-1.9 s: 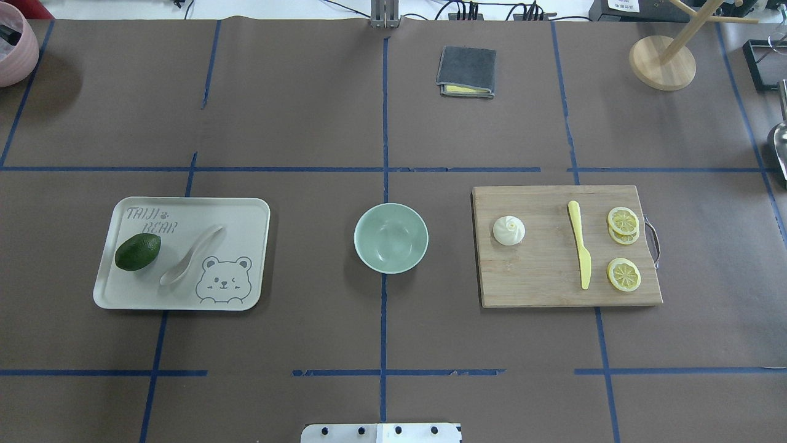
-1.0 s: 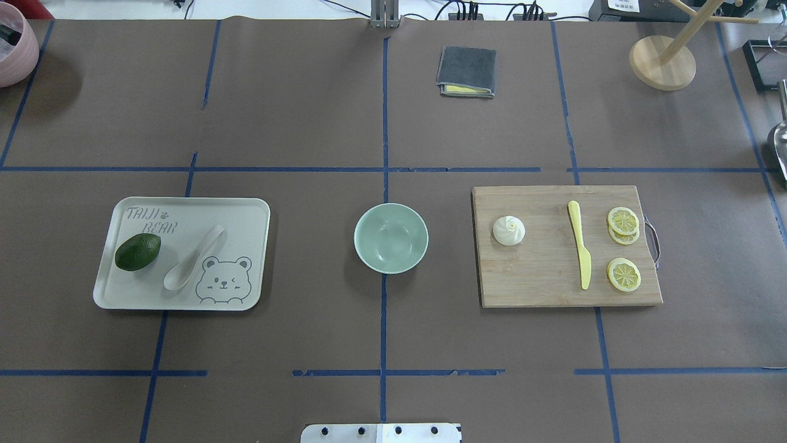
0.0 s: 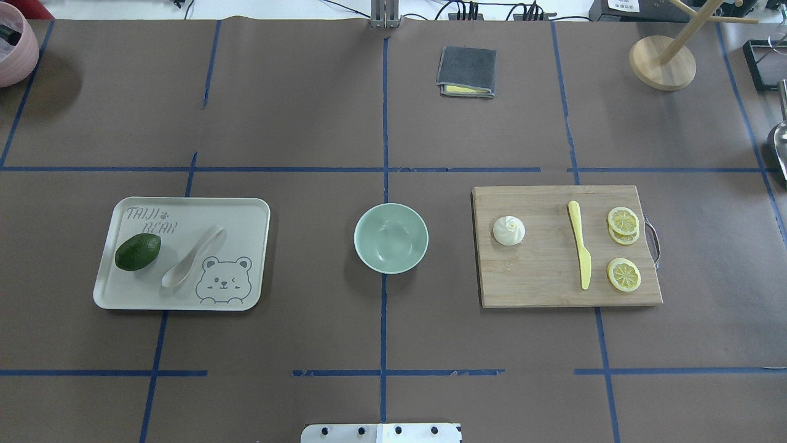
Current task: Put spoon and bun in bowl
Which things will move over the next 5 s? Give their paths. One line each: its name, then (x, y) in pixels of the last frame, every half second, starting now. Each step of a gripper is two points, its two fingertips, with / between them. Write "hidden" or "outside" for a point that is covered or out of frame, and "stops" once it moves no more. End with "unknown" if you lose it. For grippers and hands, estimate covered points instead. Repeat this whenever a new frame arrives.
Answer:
white ceramic spoon: (192, 256) (192, 256) (192, 256) (192, 256) (192, 256) (194, 256) (221, 254) (315, 240) (358, 233) (362, 232) (367, 231)
robot's left gripper: outside (100, 138)/(135, 163) (156, 196)/(190, 222) (180, 232)/(212, 255) (192, 243)/(214, 259) (201, 246)/(209, 252) (227, 234)/(234, 237) (308, 207)/(316, 205) (365, 226)/(372, 222) (357, 234)/(379, 223) (282, 198)/(328, 200)
robot's right gripper: outside outside outside outside outside outside outside outside outside outside (736, 149)/(772, 124)

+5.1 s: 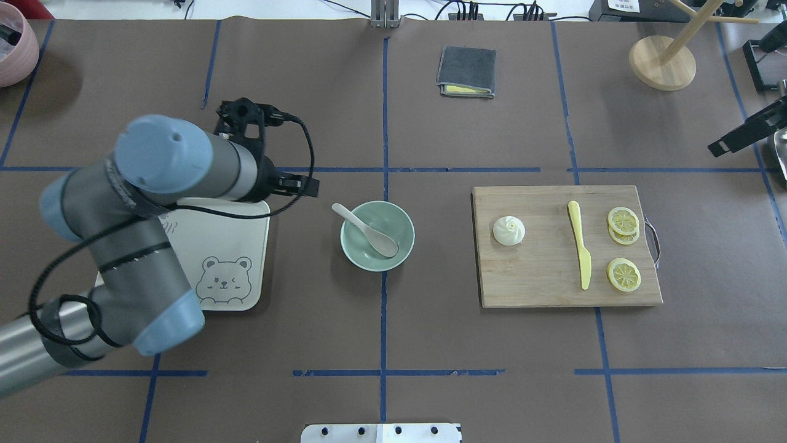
white bun: (509, 230) (509, 230) (509, 230) (509, 230) (504, 229) (493, 227) (464, 232) (416, 242) (385, 247) stops
robot's left gripper: (262, 184)/(308, 190) (89, 116)/(130, 141) outside outside outside outside outside outside outside outside outside
robot's right gripper: (714, 150)/(751, 127) (607, 160)/(650, 144) (539, 181)/(584, 167) (506, 219)/(550, 204) (492, 231)/(528, 218) (498, 227)/(508, 223) (449, 212)/(454, 211) (387, 223)/(391, 222) (370, 223)/(405, 218) (436, 160)/(484, 149) (577, 103)/(622, 85)

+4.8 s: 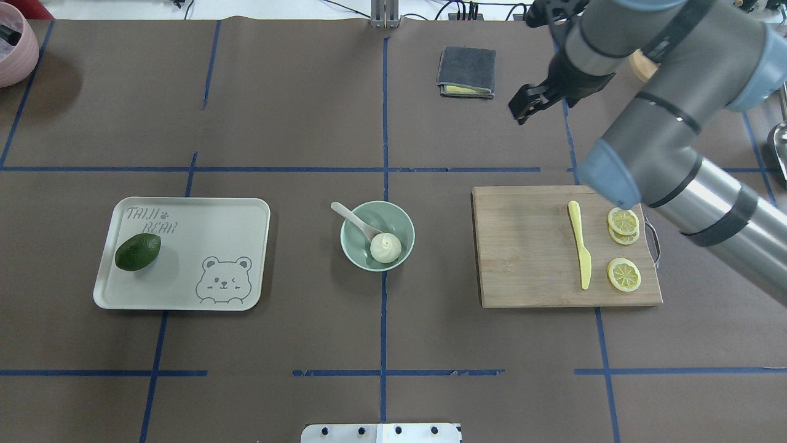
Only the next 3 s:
robot's right gripper: (521, 119)/(567, 103) (703, 100)/(748, 82) outside outside stops

